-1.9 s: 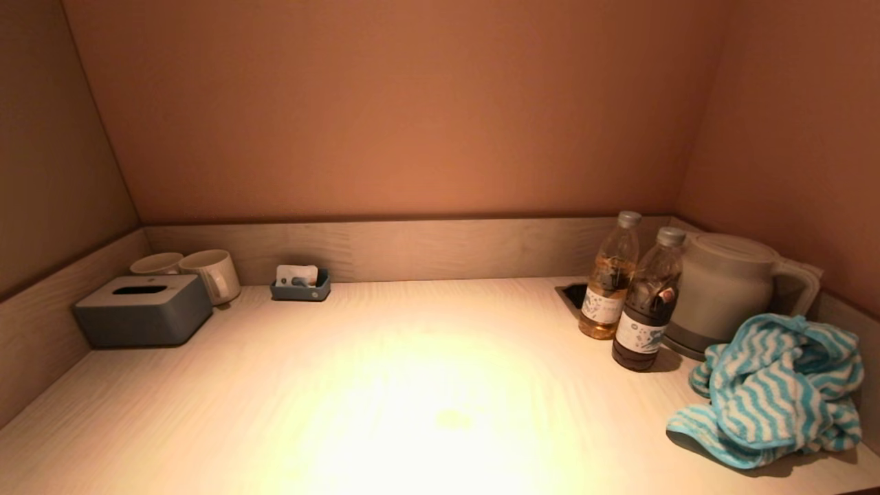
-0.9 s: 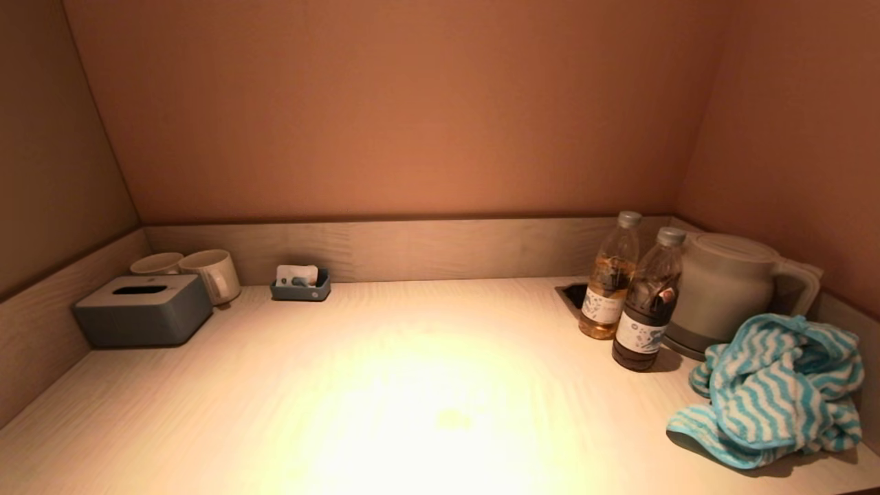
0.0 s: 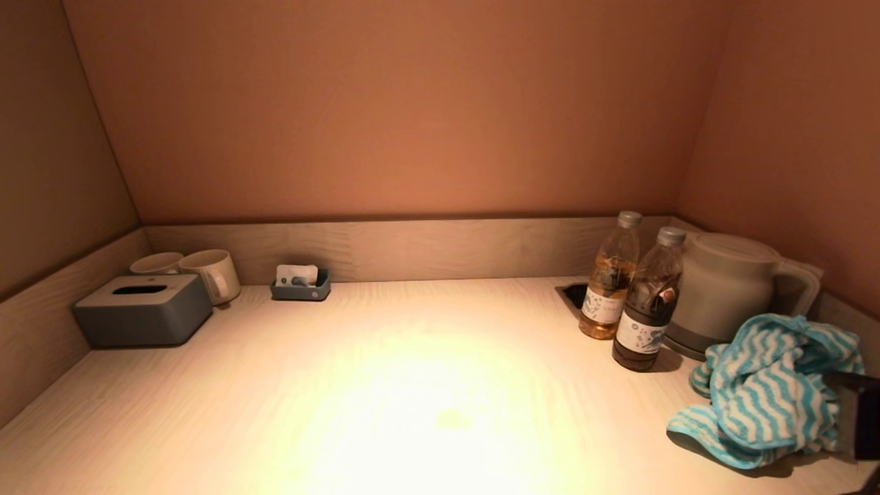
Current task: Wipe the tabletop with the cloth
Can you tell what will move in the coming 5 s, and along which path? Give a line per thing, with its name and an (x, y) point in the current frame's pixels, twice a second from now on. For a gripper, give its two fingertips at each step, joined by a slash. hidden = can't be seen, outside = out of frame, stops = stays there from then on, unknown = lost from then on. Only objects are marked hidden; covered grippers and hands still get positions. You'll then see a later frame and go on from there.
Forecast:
blue and white striped cloth: (775, 392) (775, 392) (775, 392) (775, 392) (773, 394) (768, 401) (760, 410) (746, 393) (724, 369) (630, 376) (525, 387)
robot's right gripper: (818, 367)/(818, 367) (793, 350)/(794, 350) (753, 354)/(795, 359) (724, 361)/(798, 374) (725, 374)/(805, 396) (722, 398)/(789, 420) (737, 409)/(773, 420) (733, 384)/(755, 390) (698, 342)/(719, 343) (608, 322)/(626, 318) (480, 335)/(497, 328)

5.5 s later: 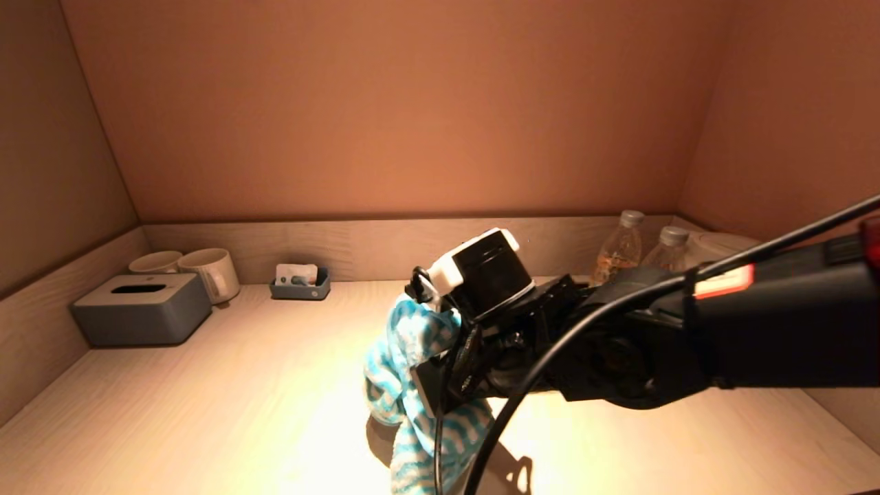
blue and white striped cloth: (428, 397) (395, 422) (394, 412) (395, 410) (395, 428) (395, 446) (422, 446) (473, 430) (507, 419) (430, 439) (452, 416)
robot's right gripper: (417, 374)/(434, 366) (386, 404)/(401, 394) (365, 411)/(380, 402) (426, 377)/(439, 371) (489, 393)/(503, 387) (432, 461)/(445, 449) (377, 403)/(391, 394) (458, 376)/(470, 371) (511, 397)/(524, 391) (424, 431)/(437, 421) (389, 402)/(401, 394)

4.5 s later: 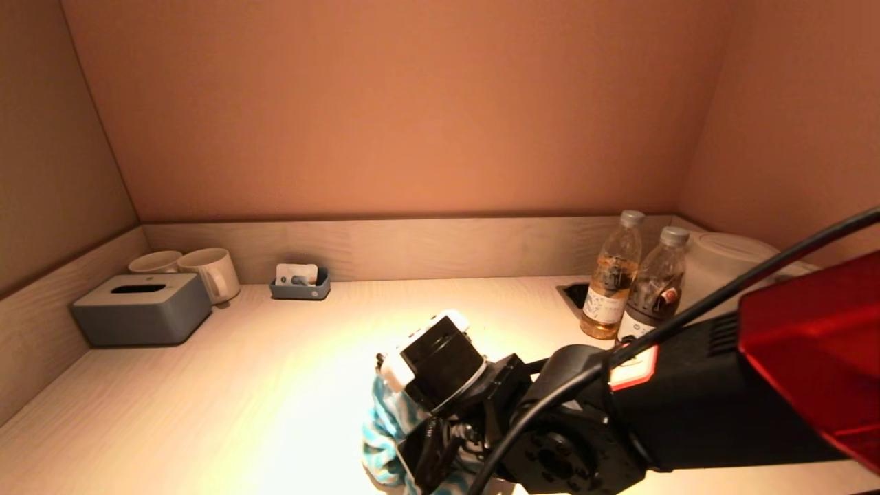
blue and white striped cloth: (425, 440) (454, 414) (484, 388) (530, 366) (642, 358) (754, 349) (779, 354) (782, 362) (777, 371) (777, 379) (778, 385)
robot's right gripper: (418, 430)/(431, 420) (393, 399)/(406, 391) (473, 368)/(484, 363) (513, 325)/(526, 321) (644, 277)/(662, 276) (780, 325)/(802, 327) (781, 343)/(801, 346) (783, 348)/(802, 352) (760, 346)/(823, 357) (780, 338)/(874, 355) (792, 376)/outside

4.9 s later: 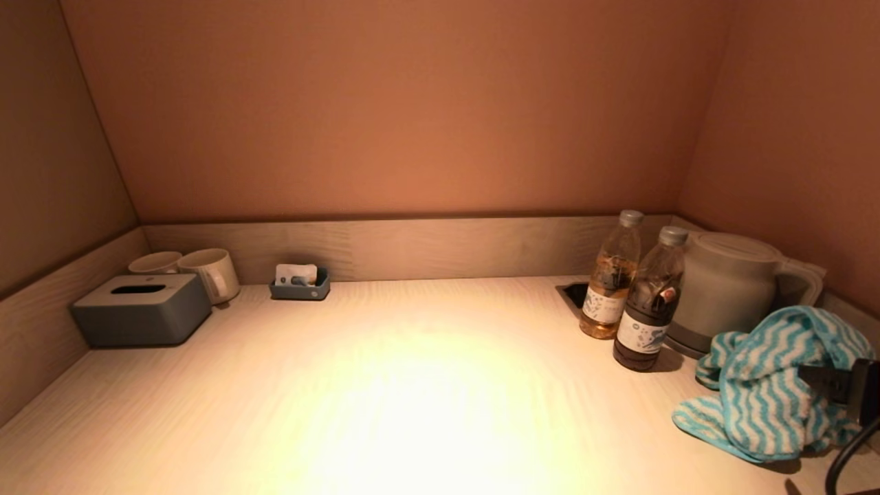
robot's right gripper: (791, 361)/outside (820, 380)/outside outside outside outside outside outside outside outside outside outside

